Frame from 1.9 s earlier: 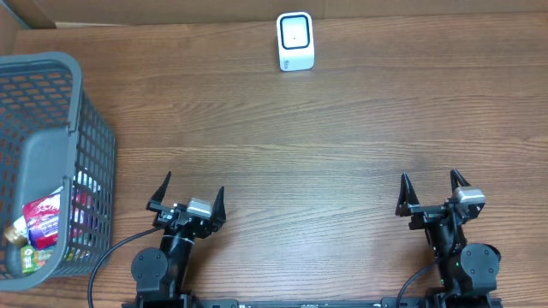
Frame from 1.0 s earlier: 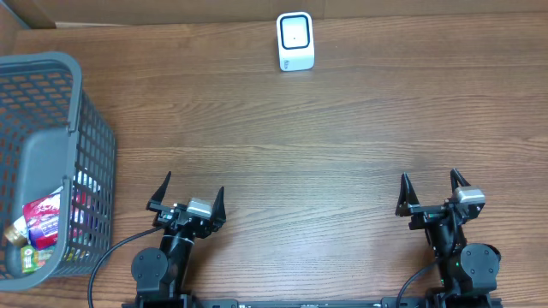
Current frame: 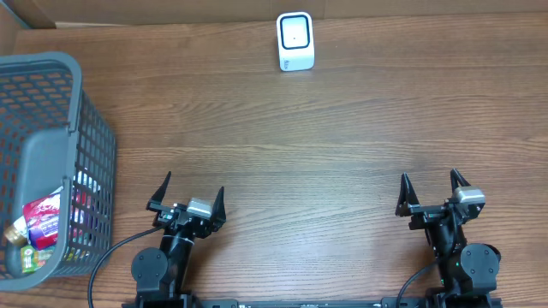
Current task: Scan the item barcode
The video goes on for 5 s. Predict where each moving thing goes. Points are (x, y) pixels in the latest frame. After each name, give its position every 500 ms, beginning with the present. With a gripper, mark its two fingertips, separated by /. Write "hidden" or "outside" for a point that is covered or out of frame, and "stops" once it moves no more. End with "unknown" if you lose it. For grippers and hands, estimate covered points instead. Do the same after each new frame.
red and purple pack: (55, 218) (55, 218) (55, 218) (55, 218) hidden hidden (55, 218) (55, 218) (58, 217) (39, 175) (15, 121)
robot's left gripper: (171, 174)/(216, 188) (171, 176)/(217, 186) (163, 175)/(210, 181) (147, 123)/(200, 130) (142, 78)/(196, 81) (119, 93)/(159, 81) (7, 220)/(24, 168) (29, 241)/(39, 192) (50, 238)/(57, 213) (51, 226)/(52, 225) outside
robot's right gripper: (405, 175)/(450, 171) (405, 175)/(450, 171) (406, 174)/(453, 167) (421, 167)/(475, 155) (416, 128)/(468, 119) (393, 114)/(439, 111) (390, 114)/(435, 111) stops

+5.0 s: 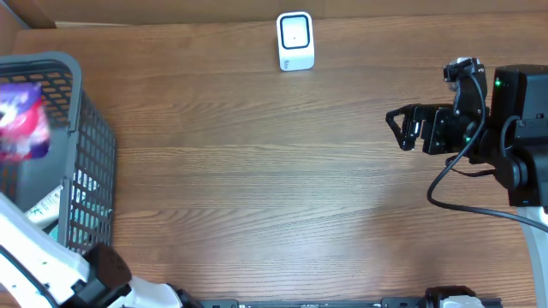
red and purple pack: (15, 121) (204, 84) (303, 146) (302, 152) stops
teal packet: (72, 228) (72, 228) (72, 228) (72, 228) (72, 228) (72, 228) (72, 228) (72, 228) (70, 227) (42, 177) (122, 119)
robot's left gripper: outside (183, 92)/(183, 92) (284, 142)/(285, 142) (251, 125)/(283, 114) (69, 118)/(113, 77) (7, 235)/(20, 179) (54, 242)/(64, 198) (76, 250)/(83, 214) (80, 233)/(80, 232) (16, 200)/(16, 200) (112, 116)/(112, 116)

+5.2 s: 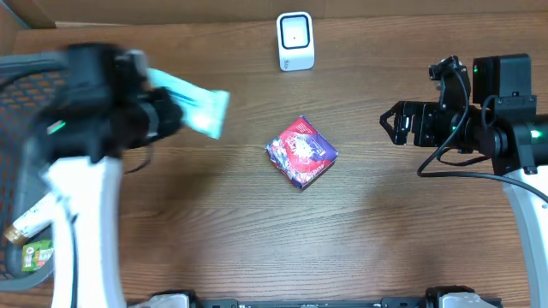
red and purple pack: (302, 152) (307, 152) (320, 151) stops
teal packet: (187, 102) (247, 148) (269, 162) (260, 155) stops
green pouch: (54, 252) (54, 252) (54, 252) (54, 252) (54, 252) (54, 252) (54, 252) hidden hidden hidden (24, 92)
robot's left gripper: (181, 115)/(181, 115) (241, 154)/(241, 153) (245, 161)/(266, 159) (189, 115)/(232, 103) (29, 191)/(57, 142) (21, 238)/(31, 191) (61, 260)/(68, 218) (76, 269)/(82, 234) (78, 252)/(78, 251) (63, 229)/(63, 228) (36, 114)/(36, 114)

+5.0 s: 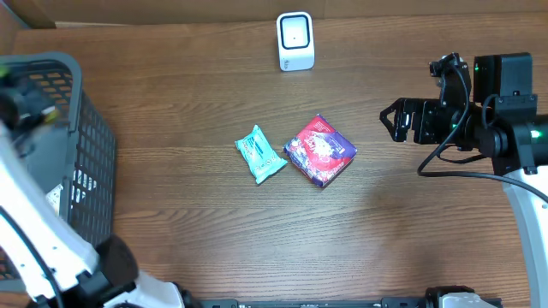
green pouch: (24, 92) (194, 98) (230, 163) (233, 170) stops
robot's left gripper: (36, 114)/(36, 114) (204, 125)/(204, 125) (232, 180)/(236, 179) (223, 147)/(249, 140) (63, 134)/(92, 103) (12, 201)/(21, 162) (55, 209)/(59, 177) (62, 213)/(66, 184) (65, 209)/(66, 198) (70, 203)/(71, 203) (69, 226)/(72, 195)

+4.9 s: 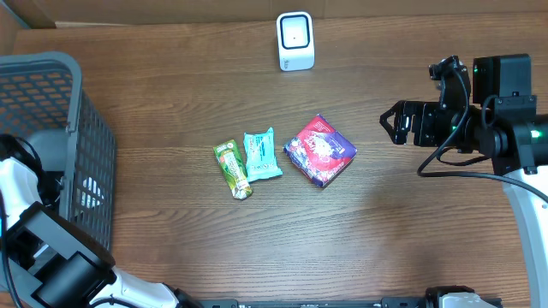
red and purple pack: (320, 151) (320, 151) (320, 151) (320, 151) (320, 151) (320, 151) (320, 151) (317, 151) (315, 153) (306, 154) (297, 144)
white tube with gold cap: (56, 204) (55, 204) (54, 204) (15, 141) (122, 68) (273, 122) (330, 133) (327, 141) (348, 145) (345, 158) (342, 162)
robot's left gripper: (69, 221)/(71, 195) (70, 222)/(71, 197) (66, 208)/(67, 207) (18, 145)/(18, 144) (129, 80)/(130, 79) (276, 130)/(276, 130) (333, 141)/(333, 141) (321, 154)/(322, 154) (354, 150)/(354, 150) (348, 166)/(348, 166) (317, 162)/(351, 162)

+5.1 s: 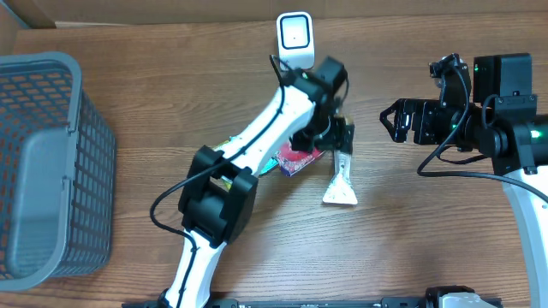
robot's left gripper: (314, 152)/(348, 152) (274, 61)/(323, 64) (225, 66)/(283, 69) (129, 72)/(183, 55) (125, 76)/(179, 57) stops
robot's right gripper: (383, 118)/(424, 118) (373, 131)/(410, 134) (352, 158)/(382, 164) (342, 166)/(368, 168) (340, 159)/(361, 161) (333, 161)/(350, 162) (335, 167)/(340, 168) (344, 168)/(351, 170) (361, 147)/(389, 150) (332, 163)/(362, 163) (330, 170)/(363, 169)

